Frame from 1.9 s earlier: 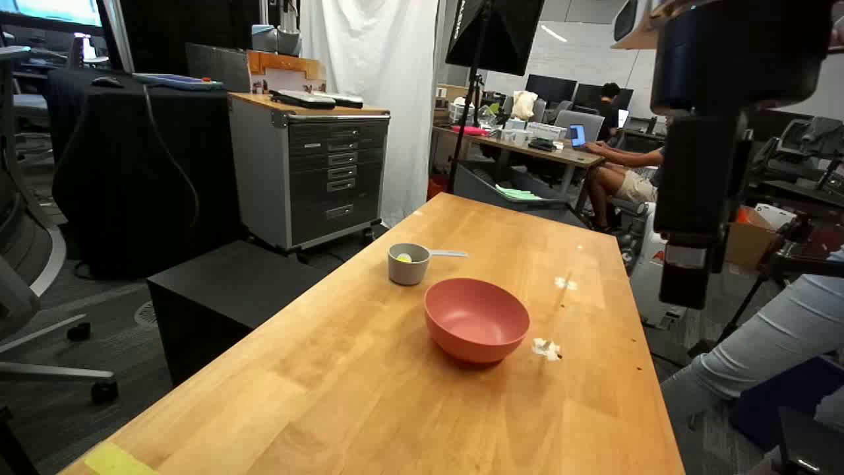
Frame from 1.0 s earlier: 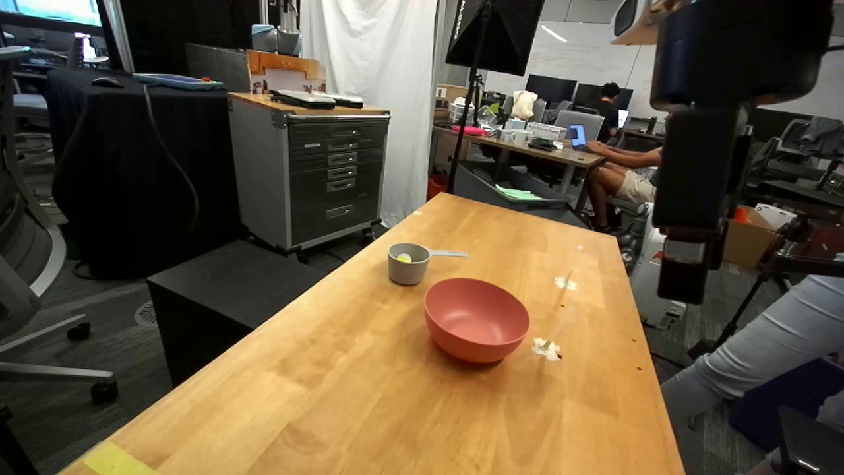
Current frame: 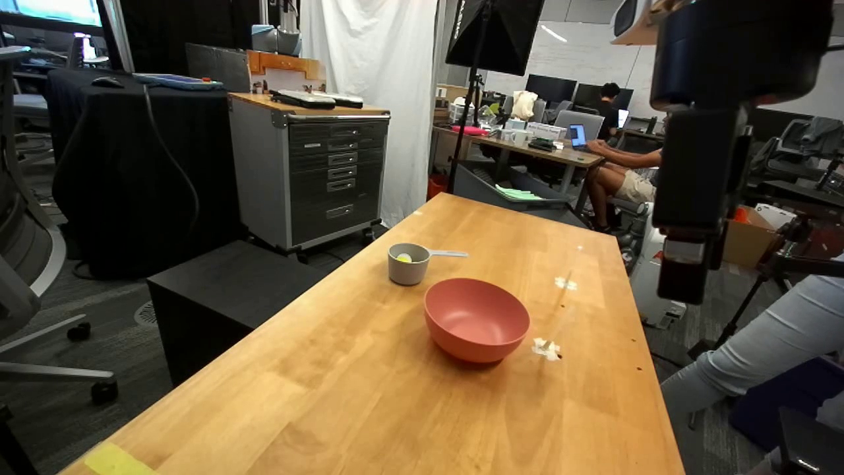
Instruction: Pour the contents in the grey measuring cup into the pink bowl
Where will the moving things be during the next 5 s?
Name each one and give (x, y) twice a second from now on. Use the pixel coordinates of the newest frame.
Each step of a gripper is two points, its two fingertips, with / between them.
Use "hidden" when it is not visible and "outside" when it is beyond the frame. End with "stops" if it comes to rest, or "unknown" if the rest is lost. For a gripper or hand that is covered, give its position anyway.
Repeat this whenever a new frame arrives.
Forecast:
gripper: (699, 264)/(679, 295) (700, 268)/(679, 300) (675, 238)/(646, 258) (602, 158)/(563, 155) (546, 134)/(512, 128) (522, 125)/(495, 124) (511, 121)/(484, 121) (516, 123)/(496, 125) (529, 102)/(529, 113) (497, 119)/(494, 137) (488, 151)/(488, 170)

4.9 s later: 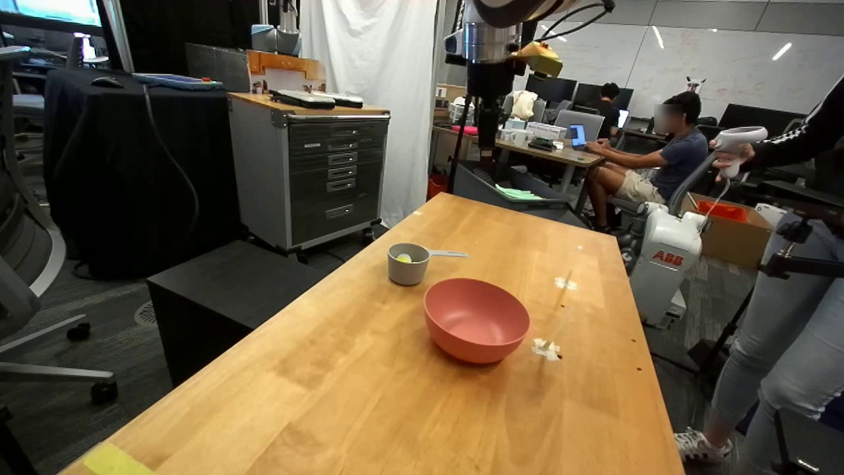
grey measuring cup: (413, 263) (413, 263) (413, 263) (413, 263) (413, 263) (413, 263) (413, 263) (413, 263) (413, 263) (406, 265) (397, 267)
pink bowl: (476, 319) (476, 319) (476, 319) (476, 319) (476, 319) (476, 319) (476, 319) (476, 319) (476, 319) (482, 326) (490, 335)
gripper: (489, 148)/(488, 167) (478, 172)/(481, 192) (473, 199)/(479, 220) (474, 216)/(482, 237) (470, 232)/(481, 253) (458, 216)/(467, 239) (457, 209)/(466, 232) (455, 213)/(466, 236) (447, 232)/(459, 256) (425, 280)/(437, 311) (426, 274)/(439, 306)

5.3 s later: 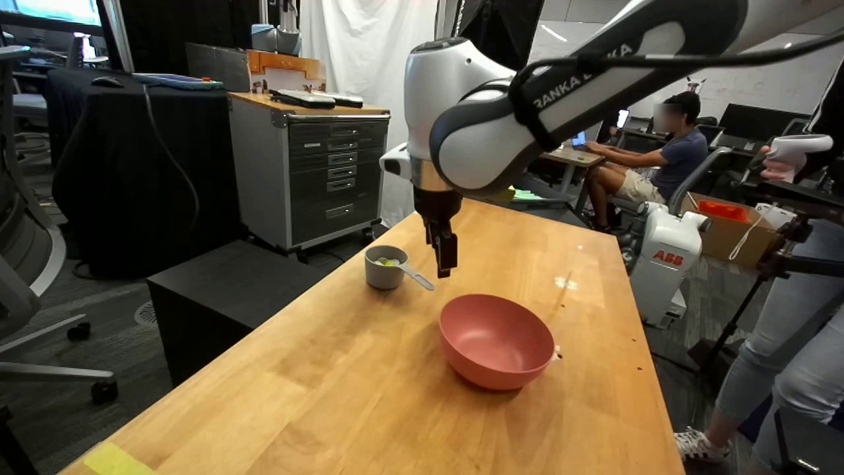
gripper: (433, 244)/(445, 276) (450, 222)/(455, 252) (450, 232)/(442, 260) (454, 242)/(432, 265) (451, 248)/(421, 267) (446, 255)/(413, 271) (442, 255)/(408, 270) (437, 268)/(404, 282) (423, 277)/(410, 283) stops

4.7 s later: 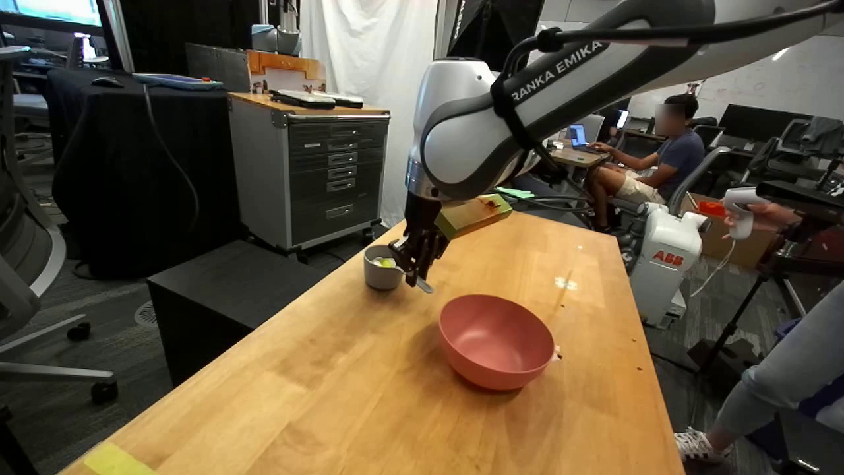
grey measuring cup: (389, 269) (388, 268) (391, 261) (404, 250) (426, 243) (456, 248) (489, 261) (514, 270) (519, 269) (520, 270) (514, 274)
yellow and white chips: (385, 268) (384, 267) (388, 260) (399, 249) (420, 244) (448, 249) (482, 264) (506, 273) (511, 272) (510, 274) (505, 278)
gripper: (421, 280)/(413, 284) (421, 278)/(413, 283) (423, 269)/(415, 274) (440, 254)/(434, 259) (463, 240)/(459, 246) (504, 243)/(502, 250) (551, 271)/(552, 280) (559, 254)/(561, 264) (565, 249)/(567, 261) (569, 267)/(572, 280) (561, 271)/(564, 285)

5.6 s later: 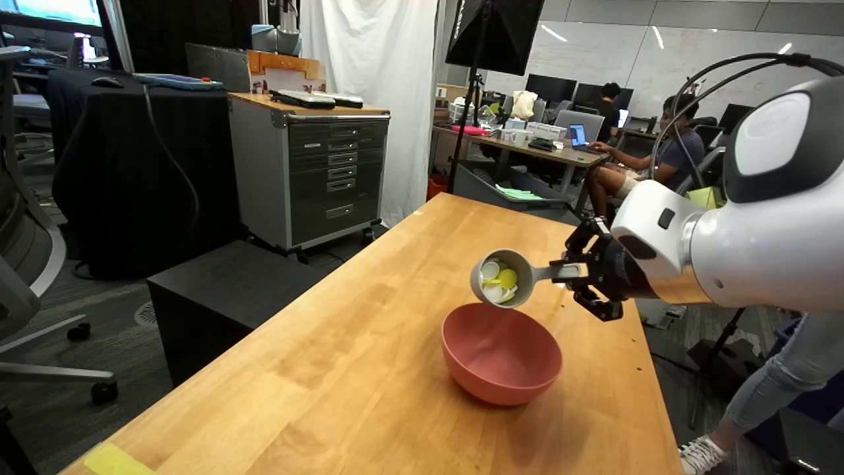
grey measuring cup: (508, 278) (510, 296) (494, 298) (485, 295) (488, 282) (494, 265) (501, 246) (507, 235) (510, 234) stops
yellow and white chips: (498, 282) (501, 298) (486, 301) (478, 297) (483, 290) (489, 274) (494, 254) (499, 245) (504, 247) (503, 291) (498, 362)
gripper: (553, 266)/(555, 279) (554, 278)/(556, 291) (542, 278)/(544, 291) (532, 274)/(533, 287) (537, 262)/(537, 276) (545, 251)/(545, 264) (551, 234)/(549, 247) (556, 224)/(554, 237) (559, 222)/(557, 235) stops

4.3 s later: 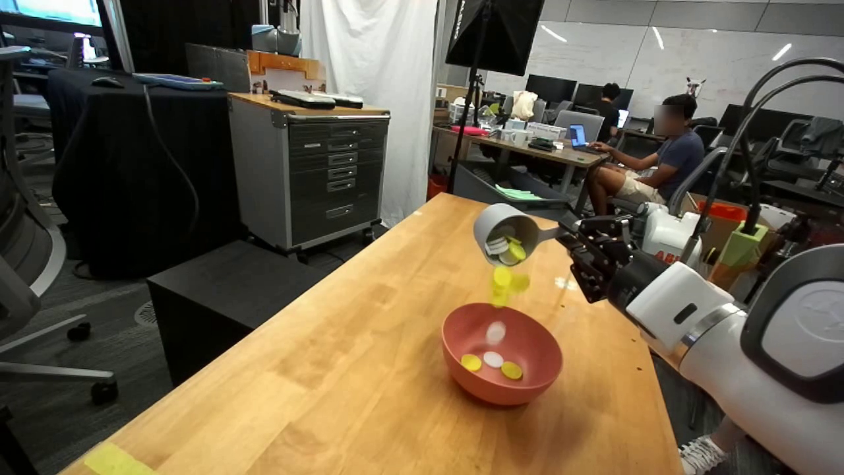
grey measuring cup: (510, 235) (513, 236) (518, 233) (521, 229) (523, 232) (525, 235) (527, 225) (546, 193) (548, 261) (542, 309) (541, 310)
yellow and white chips: (505, 268) (500, 338) (496, 364) (493, 367) stops
gripper: (560, 224)/(558, 236) (562, 226)/(559, 238) (567, 224)/(564, 235) (569, 219)/(565, 230) (571, 217)/(566, 228) (570, 247)/(567, 258) (572, 221)/(570, 233) (591, 187)/(589, 198) (587, 264)/(586, 273) (593, 335)/(593, 345) (576, 295)/(574, 302)

